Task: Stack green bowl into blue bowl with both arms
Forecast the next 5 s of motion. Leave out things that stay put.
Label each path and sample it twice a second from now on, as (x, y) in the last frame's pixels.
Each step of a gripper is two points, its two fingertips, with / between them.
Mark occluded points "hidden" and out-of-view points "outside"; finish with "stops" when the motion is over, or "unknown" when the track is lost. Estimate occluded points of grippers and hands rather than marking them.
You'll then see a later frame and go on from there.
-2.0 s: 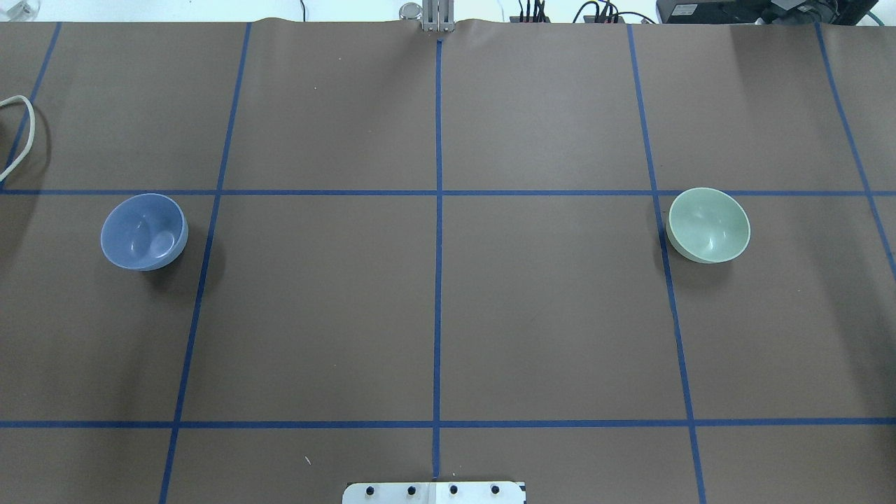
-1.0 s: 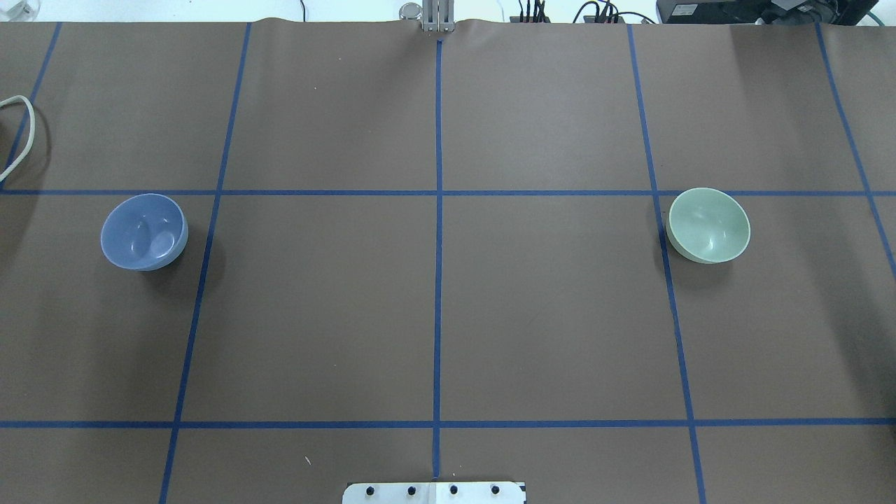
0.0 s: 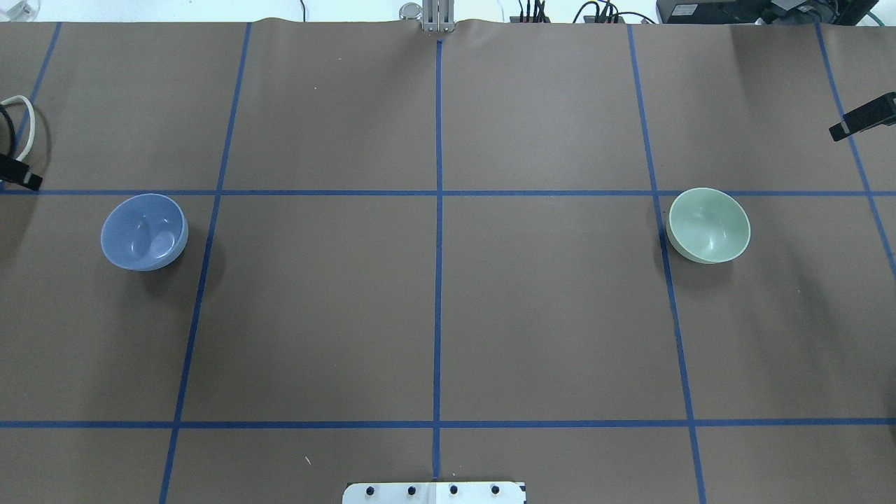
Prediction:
blue bowl: (144, 232) (144, 232) (146, 231) (162, 224) (236, 205) (321, 197) (383, 225) (412, 243) (413, 245) (413, 245) (419, 256)
robot's left gripper: outside/(38, 185) (68, 213)/(115, 223) (100, 217)/(125, 222) (116, 218)/(118, 218) (161, 191)/(163, 191) (280, 195)/(282, 195) (350, 226)/(352, 226) (374, 243)/(376, 243) (372, 243)/(374, 243) (370, 243)/(372, 243) (378, 252)/(381, 252)
robot's right gripper: (835, 134)/(884, 119) (821, 144)/(870, 127) (820, 145)/(869, 128) (818, 147)/(867, 130) stops

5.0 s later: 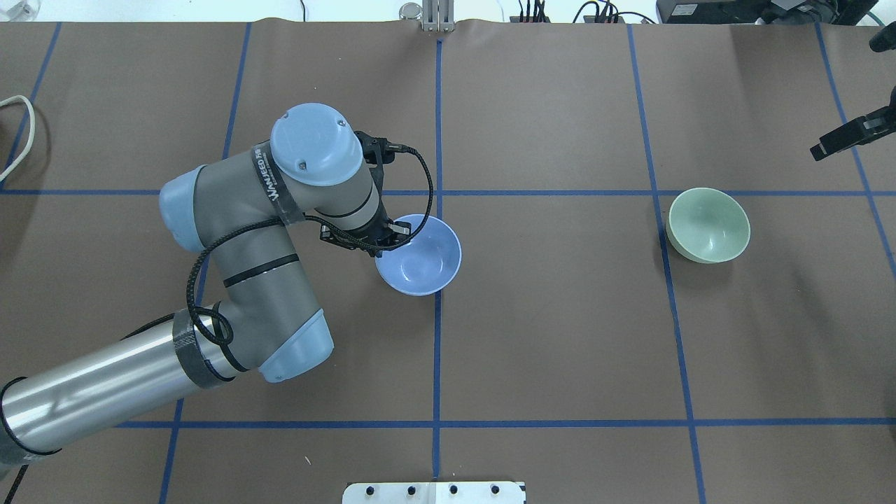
blue bowl: (417, 255) (434, 264) (442, 266) stops
robot's left gripper: (377, 251)/(380, 251) (393, 261)/(395, 261) (403, 261)/(405, 261) (405, 253)/(418, 255) (340, 214)/(390, 218) (188, 131)/(241, 147) outside/(43, 128) outside outside stops
robot's right gripper: (817, 153)/(865, 136) (817, 153)/(865, 136) (816, 152)/(864, 135) (816, 151)/(864, 134) (816, 153)/(865, 136) (819, 159)/(867, 143) (825, 166)/(873, 150) (829, 175)/(877, 160) (793, 202)/(837, 187) (727, 225)/(768, 212) (727, 231)/(742, 226)

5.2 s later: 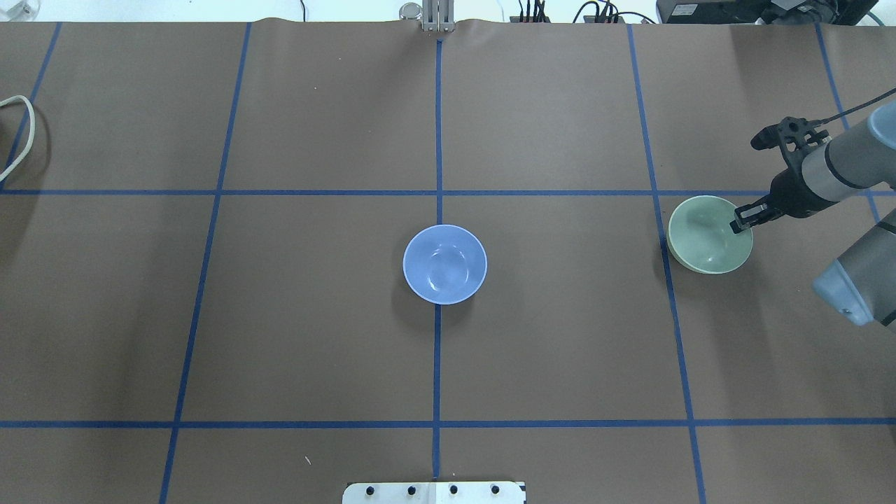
green bowl: (710, 235) (710, 213) (616, 210) (507, 210) (455, 223) (441, 246) (444, 258) stops
robot's right gripper: (734, 228)/(737, 227) (738, 212)/(740, 211) (664, 185)/(667, 185) (534, 210)/(536, 210) (481, 245)/(483, 245) (478, 257)/(481, 258) (477, 262)/(487, 264) (468, 251)/(498, 257) (510, 199)/(565, 205) (648, 135)/(704, 131) (790, 116)/(846, 106)

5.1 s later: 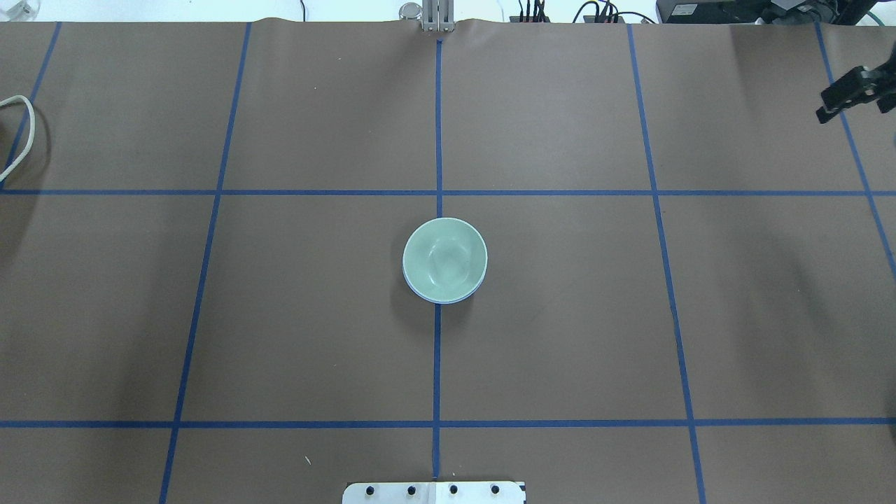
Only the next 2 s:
robot's right gripper: (823, 119)/(879, 109) outside outside stops

